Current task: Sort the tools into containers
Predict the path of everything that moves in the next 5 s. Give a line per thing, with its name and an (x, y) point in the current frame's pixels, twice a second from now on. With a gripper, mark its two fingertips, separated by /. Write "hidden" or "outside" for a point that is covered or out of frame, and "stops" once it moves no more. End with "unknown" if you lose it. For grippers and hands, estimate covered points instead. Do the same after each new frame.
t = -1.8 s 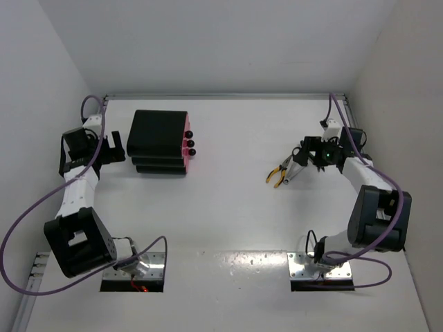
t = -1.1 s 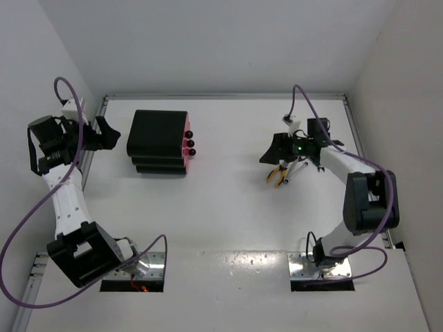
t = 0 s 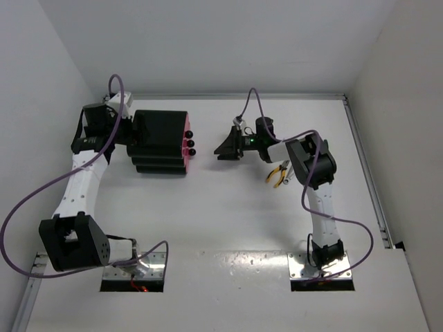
pink drawer with black knob: (165, 154) (165, 154) (165, 154) (165, 154) (165, 154) (167, 153) (177, 153) (191, 154) (198, 155) (202, 155) (204, 155)
robot's right gripper: (215, 153)/(218, 158) (206, 148)/(208, 153) (200, 150)/(202, 155) (192, 149)/(194, 154) (191, 150)/(193, 154) (191, 153)/(192, 155) (203, 154)/(205, 156) (217, 155)/(218, 157) (224, 155)/(225, 157) (227, 154)/(228, 158) (235, 153)/(240, 157)

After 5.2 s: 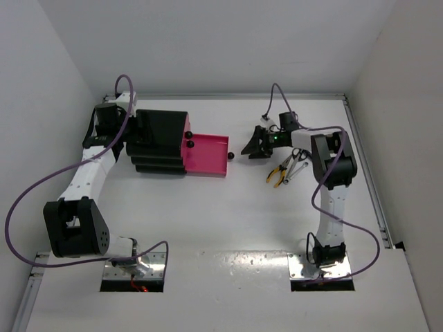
green-handled cutters: (316, 156) (316, 156) (316, 156) (318, 156) (311, 151) (251, 149) (223, 161) (212, 157) (208, 156) (205, 155) (203, 155)
robot's left gripper: (130, 129)/(151, 131) (126, 129)/(149, 132) (121, 126)/(145, 128) (120, 126)/(143, 129) (119, 126)/(143, 128) (120, 126)/(143, 128) (119, 126)/(142, 128) (116, 128)/(139, 128) (114, 128)/(137, 129) stops
robot's right gripper: (243, 153)/(250, 156) (286, 153)/(296, 152) (303, 156)/(314, 154) (308, 158)/(312, 156) (303, 149)/(304, 148) (245, 151)/(245, 150) (221, 166)/(221, 165) (213, 163)/(213, 162) (210, 162)/(210, 161) (206, 161)/(206, 159) (206, 161)/(206, 159)

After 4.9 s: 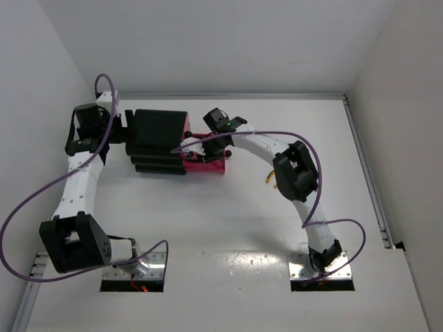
pink drawer with black knob: (202, 154) (201, 154) (199, 155) (197, 156) (197, 156) (197, 156) (197, 156) (196, 155) (193, 154) (188, 154) (176, 153)
green-handled cutters: (204, 155) (202, 155) (199, 156) (197, 157) (198, 157) (199, 158) (199, 158) (199, 157) (197, 155) (191, 154) hidden
robot's left gripper: (112, 129)/(135, 130) (113, 130)/(136, 130) (113, 129)/(136, 130) (113, 129)/(136, 130) (114, 129)/(136, 130) (89, 118)/(115, 116) (85, 137)/(109, 134) (96, 155)/(118, 154) (108, 160)/(128, 159) (112, 160)/(132, 161) (114, 162)/(134, 162)
robot's right gripper: (206, 161)/(206, 159) (205, 162)/(205, 160) (202, 163)/(202, 162) (200, 163)/(200, 161) (198, 162)/(195, 149) (228, 133)/(236, 124) (235, 160)/(245, 158) (229, 169)/(238, 167) (218, 163)/(227, 162) (213, 156)/(221, 154) (202, 155)/(209, 151)

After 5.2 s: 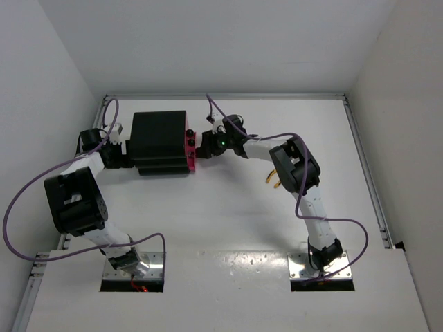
pink drawer with black knob: (163, 143) (164, 143) (164, 143) (164, 143) (164, 143) (164, 143) (164, 143) (164, 143) (166, 143) (180, 141) (192, 139)
robot's left gripper: (115, 161)/(135, 162) (116, 161)/(135, 161) (106, 154)/(127, 154) (97, 125)/(122, 128) (125, 124)/(148, 130) (132, 127)/(154, 133) stops
robot's right gripper: (198, 155)/(205, 152) (191, 155)/(199, 154) (213, 154)/(220, 155) (211, 142)/(213, 149) (203, 134)/(203, 140) (197, 144)/(198, 152) (195, 142)/(196, 149) (190, 142)/(191, 147) (191, 142)/(191, 145) (205, 137)/(206, 139) (218, 135)/(219, 138)

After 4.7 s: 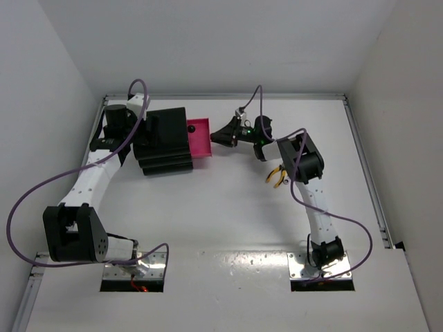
pink drawer with black knob: (187, 140) (197, 139) (204, 138) (210, 138) (203, 138) (199, 139) stops
robot's left gripper: (135, 128)/(157, 133) (134, 127)/(156, 133) (135, 127)/(156, 132) (135, 127)/(157, 132) (135, 127)/(157, 132) (135, 126)/(157, 131) (135, 126)/(157, 131) (132, 123)/(156, 128) (113, 105)/(141, 107) (107, 106)/(136, 107) (107, 109)/(137, 110)
robot's right gripper: (213, 136)/(213, 139) (223, 134)/(223, 137) (229, 131)/(229, 136) (234, 130)/(235, 137) (232, 128)/(234, 134) (226, 127)/(228, 133) (231, 131)/(233, 138) (277, 124)/(283, 125) (275, 176)/(281, 177) (279, 184)/(285, 186) (275, 180)/(281, 183)

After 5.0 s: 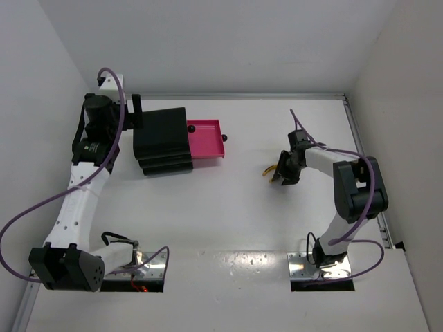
yellow-handled pliers: (278, 169) (278, 169) (277, 167) (274, 164) (272, 162) (271, 162) (271, 161) (262, 152) (243, 121) (225, 121) (209, 125)
robot's left gripper: (108, 109)/(137, 110) (109, 111)/(137, 112) (110, 113)/(138, 114) (111, 116)/(139, 116) (111, 115)/(139, 116) (112, 115)/(140, 116) (112, 115)/(140, 116) (117, 116)/(144, 118) (122, 120)/(148, 123) stops
robot's right gripper: (274, 180)/(282, 183) (271, 177)/(279, 181) (270, 177)/(278, 181) (272, 176)/(273, 176) (279, 178)/(286, 180) (278, 172)/(286, 174) (277, 173)/(281, 174) (272, 162)/(272, 162) (256, 126)/(256, 126) (235, 126)/(235, 125) (223, 130)/(223, 130)

